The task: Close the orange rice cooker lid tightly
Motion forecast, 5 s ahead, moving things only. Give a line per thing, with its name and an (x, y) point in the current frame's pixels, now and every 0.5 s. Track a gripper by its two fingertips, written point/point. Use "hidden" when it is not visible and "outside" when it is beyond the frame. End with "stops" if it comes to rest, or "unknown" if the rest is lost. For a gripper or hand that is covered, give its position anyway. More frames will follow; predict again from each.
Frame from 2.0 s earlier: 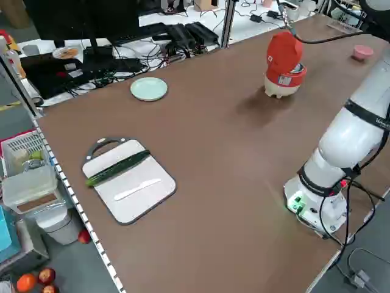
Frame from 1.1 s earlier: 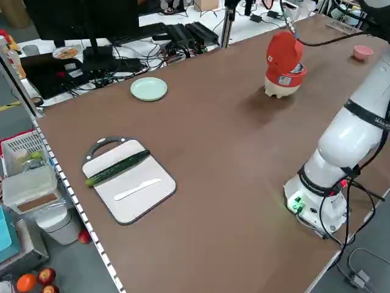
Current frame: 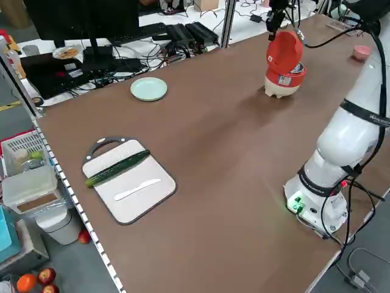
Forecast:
orange rice cooker lid: (285, 51) (287, 53) (289, 55) (290, 57) (290, 58) stops
left gripper: (270, 40)/(272, 40) (278, 45)/(280, 45) (286, 50)/(288, 50) (292, 52)/(294, 52) (287, 44)/(290, 44) (283, 36)/(285, 36) (256, 27)/(259, 27) outside outside outside outside
right gripper: outside outside outside (312, 47)/(310, 44) (309, 60)/(307, 57) (306, 72)/(304, 70) (305, 76)/(303, 74) stops

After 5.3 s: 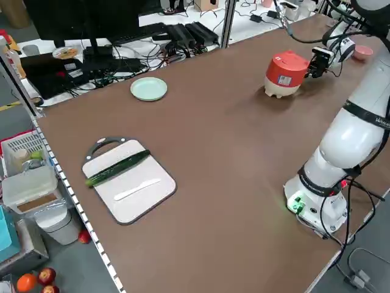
right gripper: (303, 78)/(300, 75) (302, 78)/(300, 76) (302, 78)/(299, 75) (301, 77)/(299, 75) (301, 78)/(299, 75) (302, 78)/(299, 76) (301, 74)/(298, 71) (298, 61)/(296, 58) (294, 43)/(292, 41) (292, 27)/(290, 24) (295, 15)/(294, 13)

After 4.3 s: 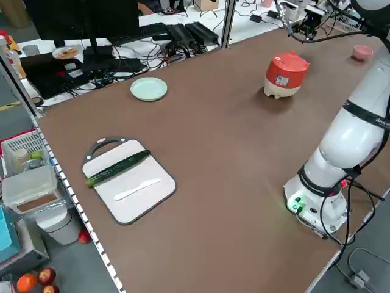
right gripper: (291, 31)/(289, 29) (294, 20)/(292, 17) (297, 10)/(295, 8) outside outside outside outside outside outside outside outside

